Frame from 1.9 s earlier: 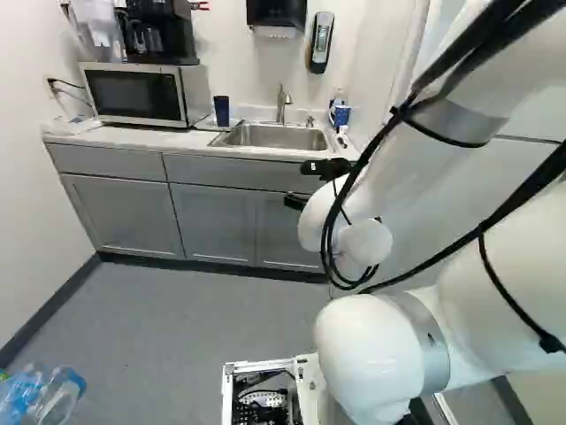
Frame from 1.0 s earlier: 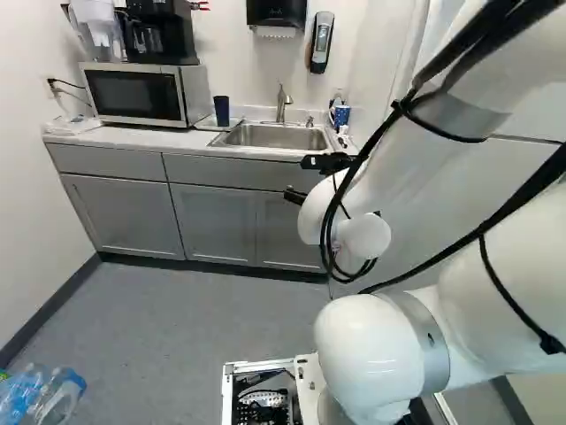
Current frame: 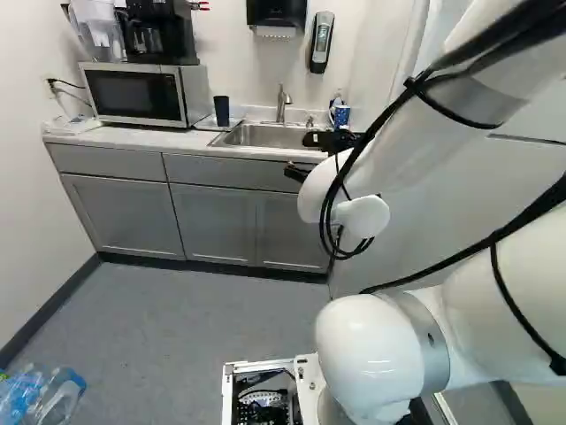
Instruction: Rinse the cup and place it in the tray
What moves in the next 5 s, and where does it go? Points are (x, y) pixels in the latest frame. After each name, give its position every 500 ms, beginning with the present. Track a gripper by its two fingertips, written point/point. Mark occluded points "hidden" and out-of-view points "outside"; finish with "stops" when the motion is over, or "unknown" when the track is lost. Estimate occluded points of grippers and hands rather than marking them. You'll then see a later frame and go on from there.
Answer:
black robot gripper: (289, 166)/(348, 174) (289, 154)/(349, 162) (289, 143)/(349, 151) (288, 135)/(349, 143) (288, 127)/(349, 134) (288, 119)/(350, 125) (288, 111)/(351, 117) (288, 103)/(351, 108) (289, 98)/(352, 103) (289, 92)/(353, 97) (289, 91)/(353, 94)

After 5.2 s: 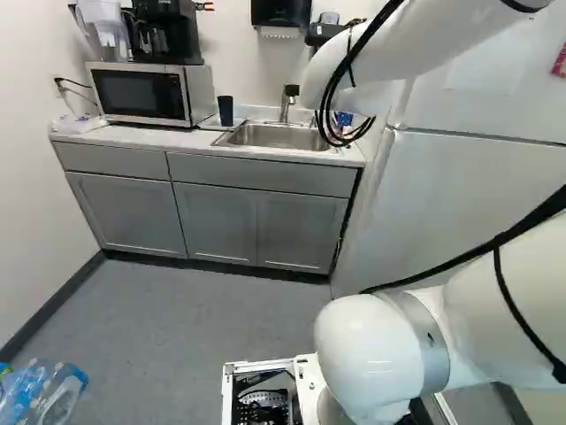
dark blue cup: (225, 112) (225, 112) (225, 114) (231, 116) (239, 117) (249, 120) (263, 123) (270, 125) stops
metal faucet handle: (285, 90) (287, 91) (289, 92) hidden hidden hidden hidden hidden hidden (350, 101) (350, 101)
black robot gripper: (289, 90)/(353, 94) (289, 90)/(353, 94) (289, 90)/(353, 94) (289, 90)/(353, 94) (289, 90)/(353, 94) (289, 90)/(353, 94) (289, 90)/(353, 94) (289, 90)/(352, 93) (290, 89)/(351, 92) (294, 88)/(349, 91) (301, 89)/(350, 92)

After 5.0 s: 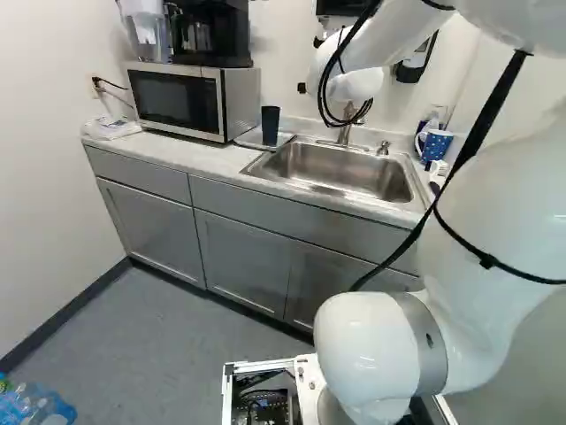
black robot gripper: (301, 89)/(350, 92) (308, 91)/(352, 95) (310, 91)/(353, 94) (311, 90)/(353, 94) (313, 89)/(354, 93) (313, 86)/(354, 89) (315, 86)/(357, 90) (319, 88)/(363, 92) (327, 91)/(375, 95) (332, 106)/(380, 110) (334, 121)/(383, 126)

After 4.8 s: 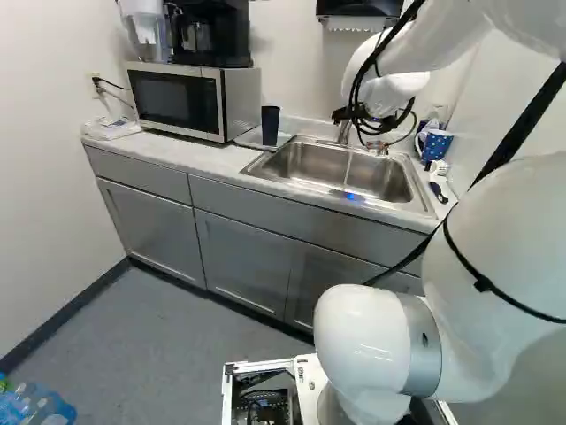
black robot gripper: (334, 117)/(383, 121) (334, 127)/(383, 132) (332, 133)/(381, 138) (323, 131)/(373, 136) (309, 123)/(358, 128) (296, 118)/(343, 123) (285, 115)/(329, 119) (273, 112)/(315, 115) (267, 115)/(307, 118) (261, 118)/(299, 121) (256, 121)/(291, 125)

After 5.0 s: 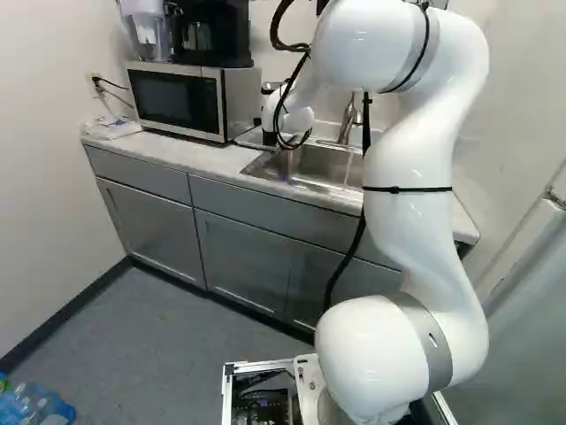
black robot gripper: (256, 121)/(291, 125) (258, 125)/(285, 128) (262, 126)/(283, 128) (265, 121)/(284, 124) (274, 120)/(294, 122) (285, 118)/(305, 121) (295, 121)/(315, 124) (304, 130)/(325, 133) (314, 141)/(336, 144) (323, 150)/(344, 154) (330, 154)/(351, 157)

